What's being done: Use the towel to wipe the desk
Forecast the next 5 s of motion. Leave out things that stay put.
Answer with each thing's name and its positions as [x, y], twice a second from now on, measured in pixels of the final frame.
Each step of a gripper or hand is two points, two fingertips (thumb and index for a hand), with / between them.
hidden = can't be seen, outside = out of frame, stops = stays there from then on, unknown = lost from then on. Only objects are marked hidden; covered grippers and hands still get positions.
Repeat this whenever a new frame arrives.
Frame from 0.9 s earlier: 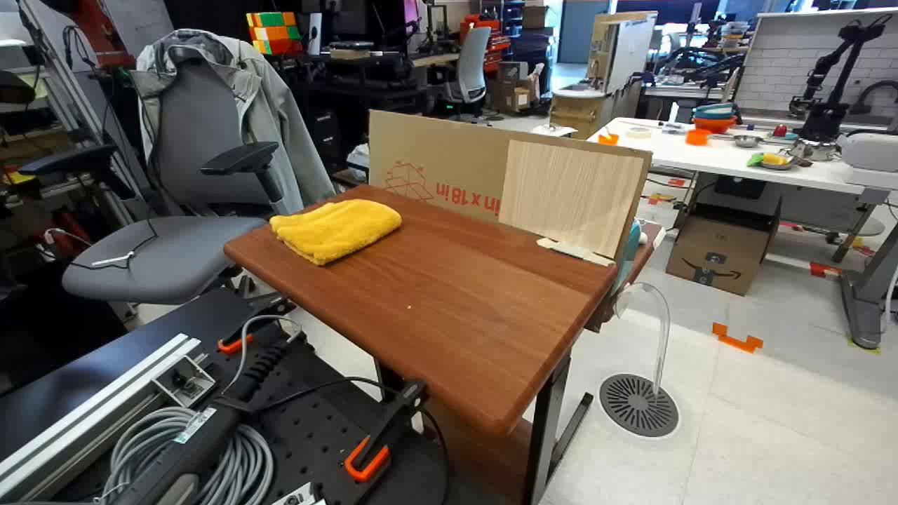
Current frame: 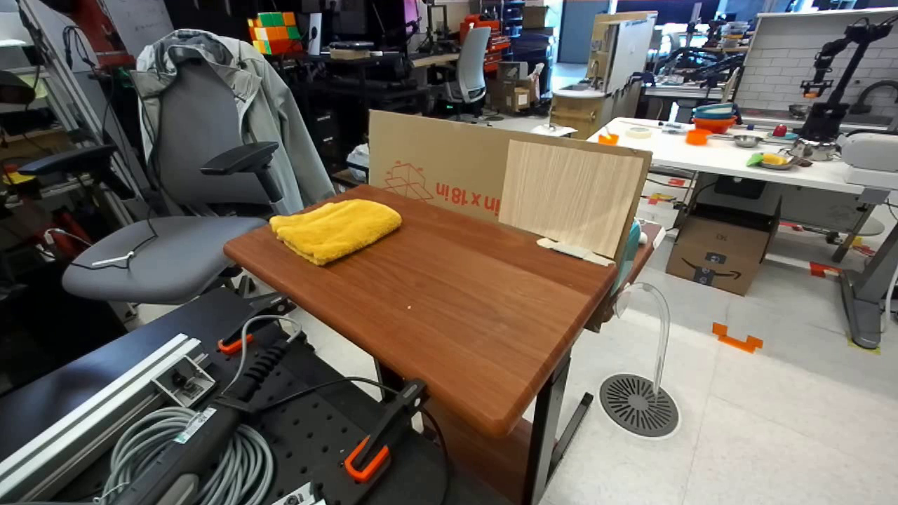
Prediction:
yellow towel: [335, 229] [335, 229] [335, 229] [335, 229] [336, 228] [338, 228] [339, 227] [390, 240] [459, 257] [505, 270] [446, 275]
human hand: outside outside outside outside outside outside outside outside outside [852, 104]/[842, 101] [783, 115]/[769, 116]
gripper: [242, 13]/[210, 8] [295, 98]/[267, 91] [304, 111]/[276, 98] [338, 165]/[320, 144] [365, 208]/[354, 187] [360, 214]/[350, 193] [345, 239]/[334, 219] [380, 253]/[374, 230] [447, 279]/[450, 247] [498, 301]/[507, 265] [443, 304]/[444, 268]

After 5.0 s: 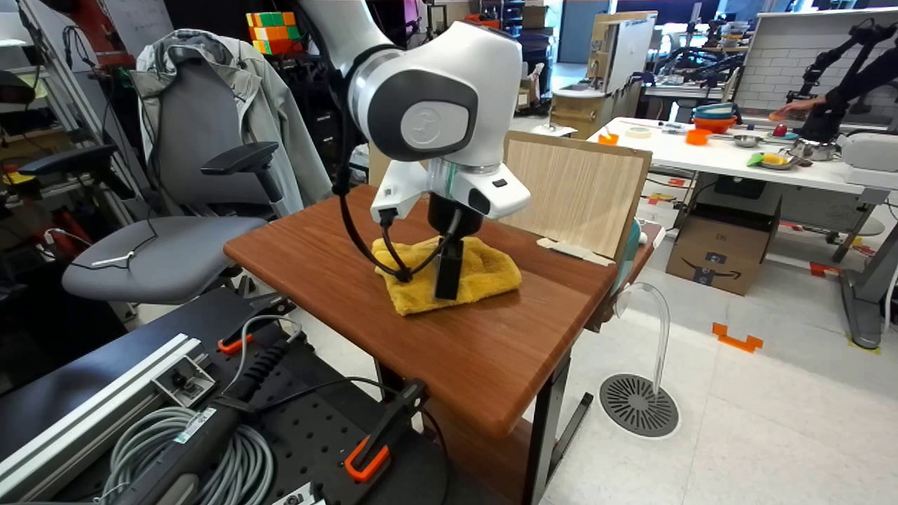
yellow towel: [446, 275] [425, 296] [438, 317] [416, 300] [377, 269] [345, 247] [325, 227] [394, 217] [421, 228] [444, 276] [464, 318]
human hand: [783, 115]/[769, 116] [797, 112]/[789, 110] [811, 107]/[805, 106] [843, 104]/[837, 102] outside outside outside outside outside outside outside
gripper: [443, 304]/[444, 268] [421, 326]/[425, 289] [431, 355]/[442, 313] [426, 344]/[432, 305] [368, 281]/[366, 257] [320, 253]/[312, 237] [337, 242]/[329, 229] [406, 232]/[405, 218] [429, 245]/[430, 229] [471, 301]/[478, 274] [457, 342]/[466, 305]

